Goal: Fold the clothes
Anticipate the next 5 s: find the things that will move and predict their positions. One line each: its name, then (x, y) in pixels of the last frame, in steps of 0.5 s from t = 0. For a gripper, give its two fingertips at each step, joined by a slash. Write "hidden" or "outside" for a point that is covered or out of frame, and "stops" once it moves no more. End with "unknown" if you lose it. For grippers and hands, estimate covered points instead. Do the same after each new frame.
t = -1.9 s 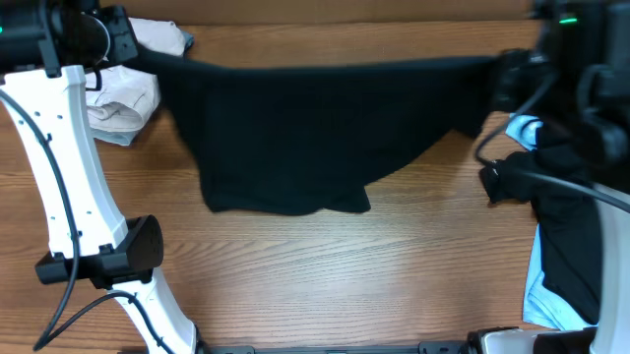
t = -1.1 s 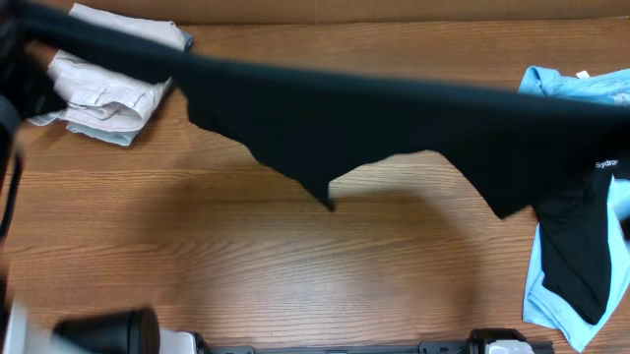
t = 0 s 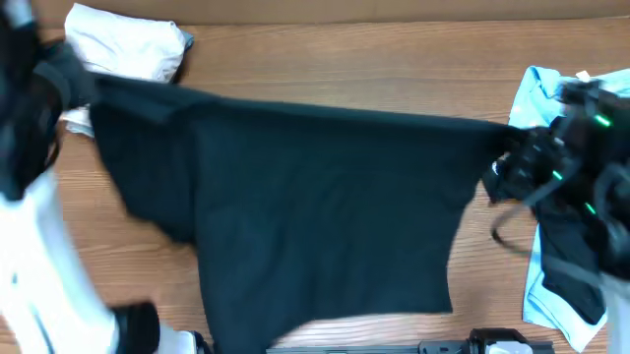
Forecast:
black t-shirt: (303, 205) (328, 175) (332, 177) (329, 192) (328, 202) stops
robot's left gripper: (63, 64)/(64, 64) (160, 44)/(161, 44) (180, 49)/(180, 49) (183, 91)/(183, 91) (197, 142)/(197, 142) (202, 170)/(202, 170) (169, 160)/(216, 154) (124, 82)/(185, 67) (134, 192)/(195, 173) (206, 287)/(256, 272) (233, 329)/(269, 316)
robot's right gripper: (507, 134)/(507, 134) (456, 80)/(456, 80) (459, 84)/(460, 84) (461, 125)/(462, 125) (454, 169)/(454, 169) (452, 189)/(453, 190) (447, 172)/(469, 180) (494, 164)/(531, 174) (499, 228)/(538, 247) (456, 224)/(492, 245) (452, 218)/(488, 240)

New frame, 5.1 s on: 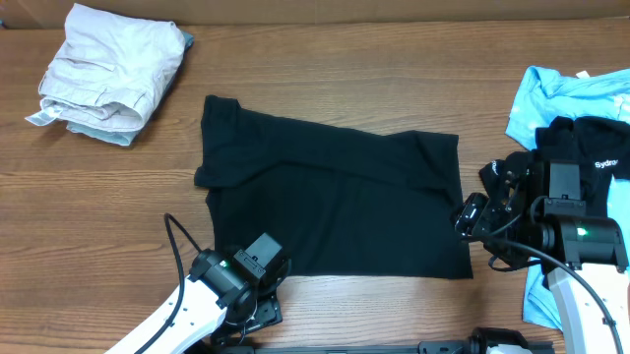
black t-shirt: (327, 204) (327, 204) (327, 204) (331, 191) (332, 189) (332, 189) (331, 187) (333, 181) (329, 175) (326, 175) (324, 175)
robot's left gripper: (230, 331)/(267, 317) (233, 331)/(259, 320) (249, 317)/(249, 317) (241, 237)/(241, 237) (235, 227)/(235, 227) (232, 226)/(232, 226) (227, 225)/(227, 225) (218, 218)/(219, 218) (228, 168)/(228, 168) (231, 151)/(247, 147) (188, 143)/(235, 133)
robot's right gripper: (452, 218)/(488, 240) (452, 218)/(488, 240) (456, 220)/(490, 241) (447, 246)/(473, 269) (439, 261)/(464, 286) (443, 268)/(459, 285) (445, 274)/(446, 274) (457, 260)/(457, 260) (448, 206)/(449, 206) (435, 178)/(441, 183) (449, 155)/(489, 177)

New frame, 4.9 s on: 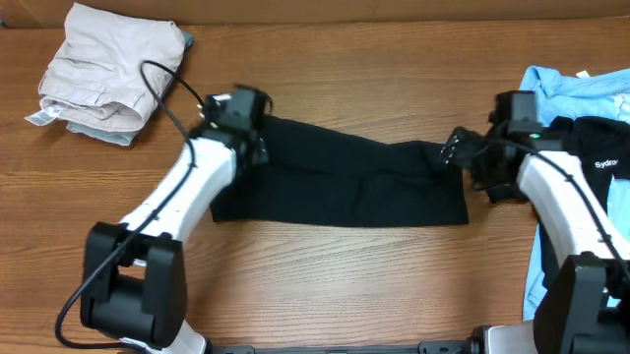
black t-shirt: (324, 175) (324, 175) (324, 175) (355, 172) (344, 169) (324, 168) (324, 168) (324, 169) (326, 172) (328, 174) (289, 180)
robot's left gripper: (196, 153)/(242, 143) (164, 134)/(212, 118) (163, 130)/(211, 117) (155, 131)/(203, 117) (156, 134)/(204, 120) (157, 137)/(205, 123) (180, 149)/(225, 138) (220, 158)/(259, 154) (238, 158)/(273, 155) (278, 165)/(279, 164) (238, 164)/(238, 164)
robot's right gripper: (444, 153)/(482, 175) (443, 174)/(480, 188) (432, 186)/(441, 190) (472, 177)/(473, 178) (415, 159)/(416, 159) (341, 159)/(362, 159) (353, 144)/(374, 145) (400, 147)/(427, 153) (401, 147)/(427, 152) (413, 151)/(420, 152) (387, 168)/(387, 168)

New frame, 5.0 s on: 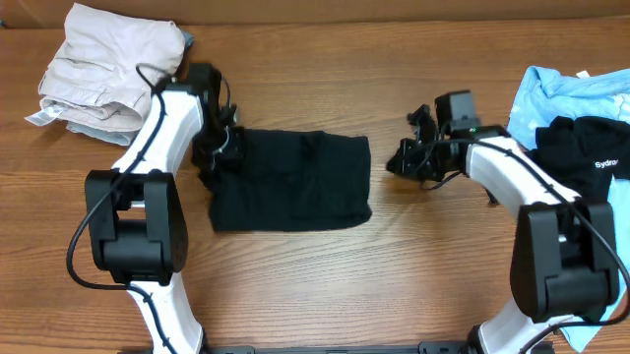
black t-shirt: (289, 180) (268, 165) (275, 169) (300, 177) (303, 174) (303, 174) (306, 175) (317, 179) (325, 181) stops
robot's left gripper: (238, 164)/(238, 164) (232, 130)/(233, 130) (253, 133)/(254, 133) (310, 157)/(310, 157) (304, 164)/(332, 172) (291, 60)/(348, 70) (165, 40)/(225, 30) (168, 78)/(221, 67) stops
robot's right gripper: (387, 168)/(387, 168) (349, 161)/(349, 161) (328, 176)/(328, 177) (329, 175)/(329, 175) (396, 116)/(401, 121) (390, 133)/(405, 142) (272, 187)/(296, 177) (322, 198)/(347, 205) (318, 166)/(344, 170) (288, 197)/(313, 196) (355, 225)/(385, 229)

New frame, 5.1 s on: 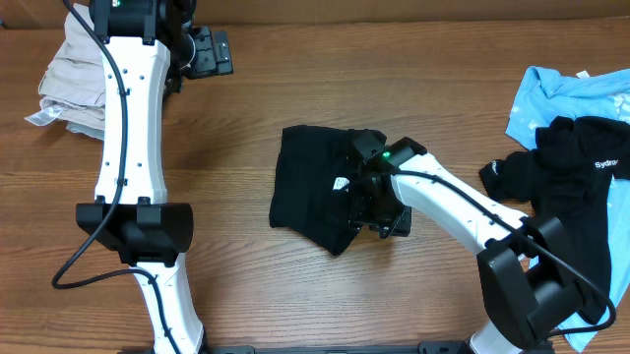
black t-shirt: (328, 185) (328, 185) (328, 185) (328, 185) (339, 183) (348, 185) (358, 188) (359, 188) (329, 178) (229, 147) (226, 143)
robot's left gripper: (171, 76)/(224, 66) (180, 93)/(230, 84) (181, 92)/(231, 83) (181, 92)/(231, 83) (181, 92)/(231, 83) (185, 93)/(235, 86) (286, 156)/(326, 161) (343, 199)/(347, 201) (311, 183)/(326, 188) (206, 136)/(250, 145) (242, 119)/(288, 118)
robot's right gripper: (360, 229)/(390, 232) (327, 181)/(356, 182) (312, 189)/(334, 188) (323, 193)/(331, 193) (365, 182)/(369, 182) (380, 197)/(409, 202) (431, 125)/(471, 140) (440, 123)/(480, 138) stops

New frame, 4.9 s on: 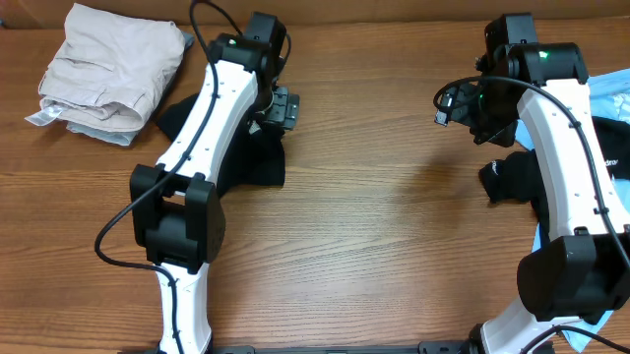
black t-shirt: (226, 144) (226, 142) (224, 142) (220, 144) (216, 146) (226, 116) (198, 52) (91, 25) (72, 26) (82, 29) (93, 48)
robot's left gripper: (240, 117)/(286, 121) (241, 125)/(283, 113) (236, 142)/(276, 134) (229, 148)/(266, 149) (242, 153)/(243, 153) (237, 130)/(238, 130) (188, 35)/(189, 35) outside (41, 11)/(43, 11) (45, 32)/(46, 32) (33, 33)/(35, 33)

